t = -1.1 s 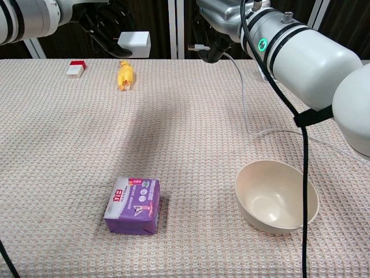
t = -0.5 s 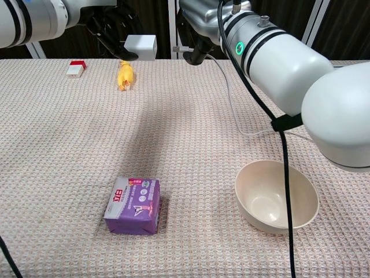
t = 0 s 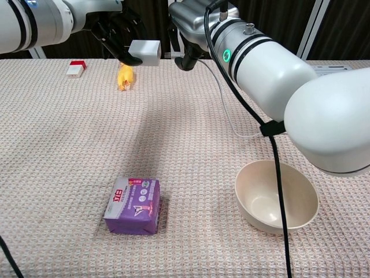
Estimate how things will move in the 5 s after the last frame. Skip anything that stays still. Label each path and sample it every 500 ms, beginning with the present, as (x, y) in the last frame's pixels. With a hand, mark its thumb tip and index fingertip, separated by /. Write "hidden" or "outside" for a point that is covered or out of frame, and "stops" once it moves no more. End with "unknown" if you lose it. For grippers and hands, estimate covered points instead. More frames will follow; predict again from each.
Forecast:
white USB charger: (145, 53) (149, 54) (148, 56) (148, 55) (150, 57) (151, 59) (145, 61) (132, 69) (113, 99) (109, 115) (109, 115)
left robot hand: (140, 62)/(143, 38) (144, 63)/(147, 39) (143, 65)/(147, 41) (143, 64)/(147, 40) (145, 67)/(150, 42) (147, 69)/(151, 44) (141, 71)/(146, 46) (128, 79)/(135, 55) (107, 108)/(119, 85) (102, 121)/(119, 89) outside
right robot hand: (177, 61)/(176, 50) (177, 60)/(176, 49) (176, 61)/(175, 50) (176, 63)/(175, 52) (173, 65)/(172, 53) (172, 65)/(171, 54) (182, 72)/(174, 42) (210, 85)/(190, 29) (268, 96)/(242, 38) (284, 89)/(262, 27) outside

